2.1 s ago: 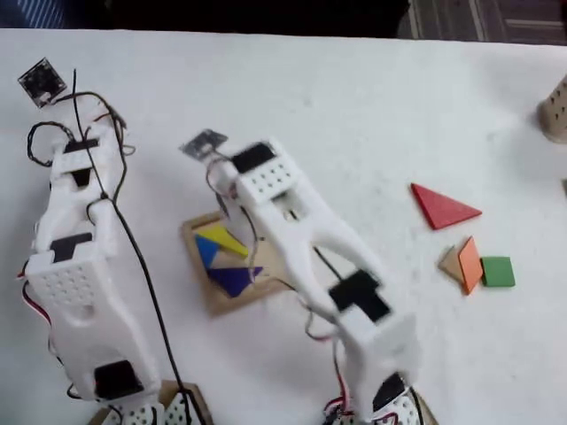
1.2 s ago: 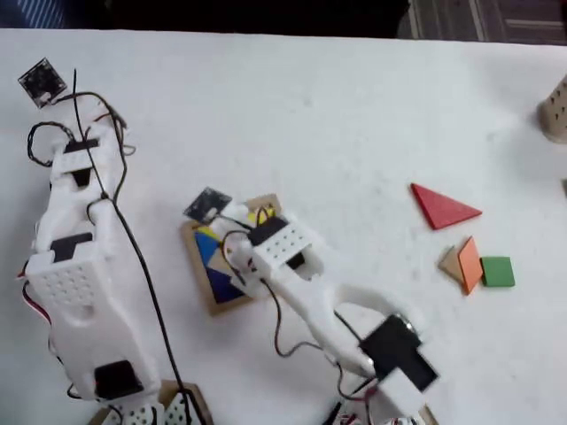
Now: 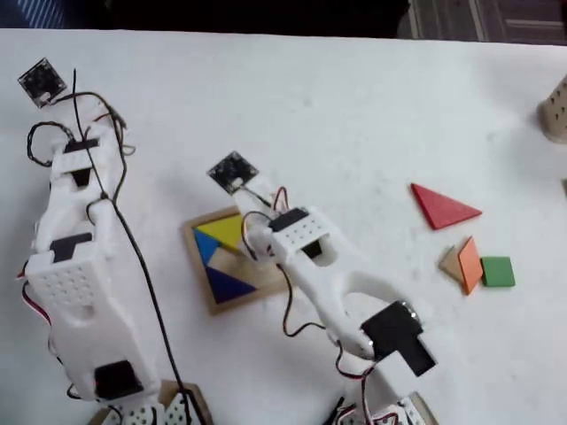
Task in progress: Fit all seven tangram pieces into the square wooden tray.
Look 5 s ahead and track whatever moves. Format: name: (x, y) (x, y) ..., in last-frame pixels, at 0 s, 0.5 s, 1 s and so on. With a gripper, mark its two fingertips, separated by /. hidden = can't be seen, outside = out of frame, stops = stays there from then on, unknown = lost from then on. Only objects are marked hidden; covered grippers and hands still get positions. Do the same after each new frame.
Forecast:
large red triangle: (442, 208) (442, 208) (442, 208) (442, 208) (442, 208) (442, 208) (442, 208) (441, 208) (436, 203) (428, 195) (427, 194)
left gripper: (96, 165)/(106, 158) (96, 165)/(106, 158) (111, 163)/(122, 159) (127, 185)/(140, 184) (132, 212)/(146, 212) (132, 223)/(152, 224) (132, 223)/(162, 225) stops
right gripper: (268, 251)/(276, 245) (268, 249)/(276, 244) (326, 238)/(336, 234) (430, 233)/(443, 232) (463, 222)/(480, 217) (447, 211)/(469, 197) (441, 219)/(462, 200) (438, 221)/(457, 200) (435, 217)/(452, 197) (432, 214)/(449, 193) (423, 208)/(445, 190)

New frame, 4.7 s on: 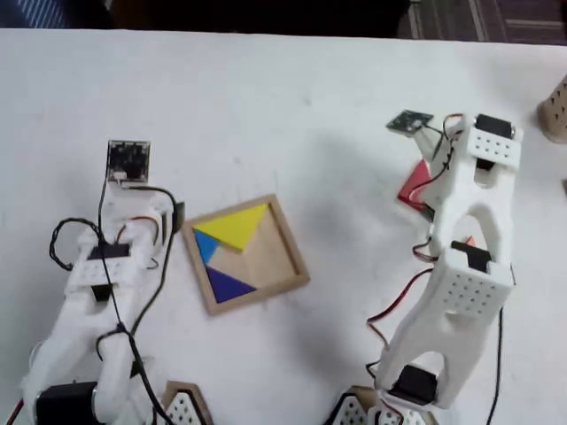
large red triangle: (424, 192) (430, 195) (431, 196) (427, 188) (426, 184) (426, 184) (431, 178) (436, 172) (404, 191) (349, 225) (323, 236)
right gripper: (431, 212)/(447, 191) (417, 205)/(444, 190) (415, 204)/(444, 189) (412, 196)/(440, 182) (409, 179)/(440, 169) (409, 189)/(436, 179) (416, 184)/(441, 175) (423, 178)/(446, 171) (391, 194)/(414, 187) (335, 225)/(357, 216) (309, 239)/(331, 229)

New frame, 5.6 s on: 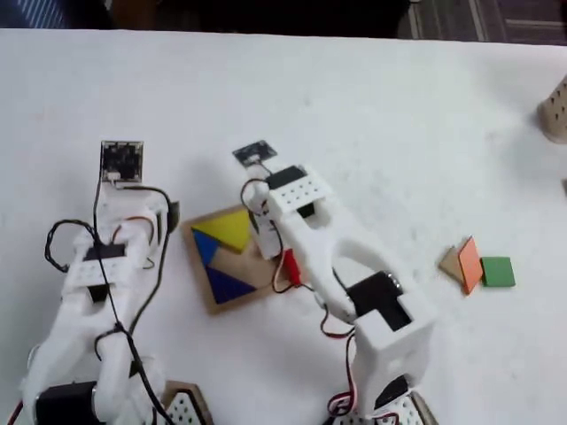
square wooden tray: (245, 253) (258, 254) stops
small light blue triangle: (206, 245) (218, 250) stops
dark purple triangle: (227, 286) (246, 286) stops
large red triangle: (292, 249) (288, 239) (284, 239) (279, 246) (282, 245) (283, 245) (283, 245) (283, 240) stops
right gripper: (277, 255)/(299, 243) (270, 256)/(292, 242) (266, 249)/(289, 236) (262, 246)/(285, 233) (266, 263)/(287, 250) (271, 267)/(288, 257) (272, 264)/(284, 257) (283, 244)/(294, 239) (297, 257)/(307, 252) (293, 263)/(303, 259) (290, 270)/(299, 265)

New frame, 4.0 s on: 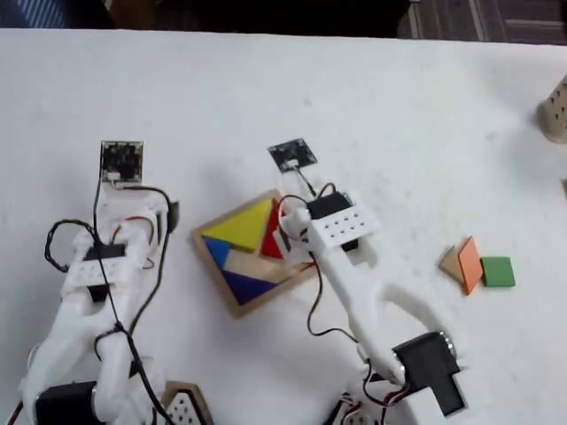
right gripper: (297, 257)/(307, 252) (293, 263)/(303, 259) (290, 270)/(299, 265) (286, 276)/(296, 271) (308, 265)/(319, 260) (378, 246)/(392, 244) (443, 263)/(466, 261) (461, 270)/(487, 262) (465, 277)/(492, 263) (465, 277)/(490, 263) (456, 271)/(474, 260)

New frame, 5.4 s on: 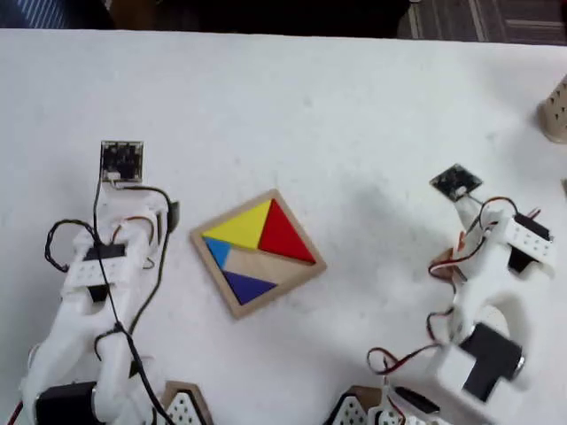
orange parallelogram: (464, 260) hidden hidden hidden hidden hidden hidden (293, 254) (296, 255) stops
left gripper: (127, 223)/(159, 225) (127, 223)/(159, 225) (127, 223)/(159, 225) (127, 223)/(159, 225) (127, 223)/(159, 225) (127, 223)/(159, 225) (127, 223)/(159, 225) (127, 223)/(159, 225) (127, 223)/(159, 225) (139, 223)/(171, 226) (185, 227)/(214, 232)
right gripper: (457, 267)/(475, 257) (399, 270)/(412, 257) (340, 273)/(349, 258) (293, 276)/(299, 259) (292, 278)/(299, 262) (290, 276)/(300, 261) (289, 272)/(302, 259) (287, 258)/(306, 255) (283, 253)/(308, 252) (350, 247)/(378, 244) (382, 249)/(412, 248)

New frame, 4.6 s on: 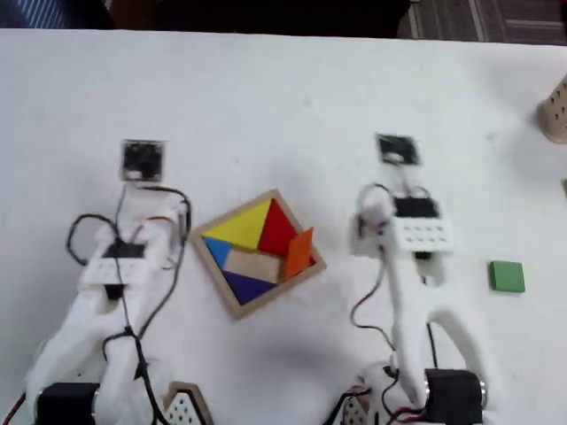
orange parallelogram: (299, 254) (299, 254) (299, 255) (297, 257) (292, 263) hidden (289, 265) stops
left gripper: (142, 223)/(174, 226) (196, 229)/(224, 234) (250, 234)/(275, 242) (283, 241)/(305, 251) (283, 250)/(304, 260) (276, 250)/(295, 260) (272, 245)/(286, 252) (274, 240)/(284, 244) (274, 234)/(283, 237) (256, 249)/(264, 252) (257, 251)/(266, 255)
right gripper: (368, 245)/(396, 242) (386, 250)/(416, 249) (404, 254)/(436, 257) (415, 257)/(448, 261) stops

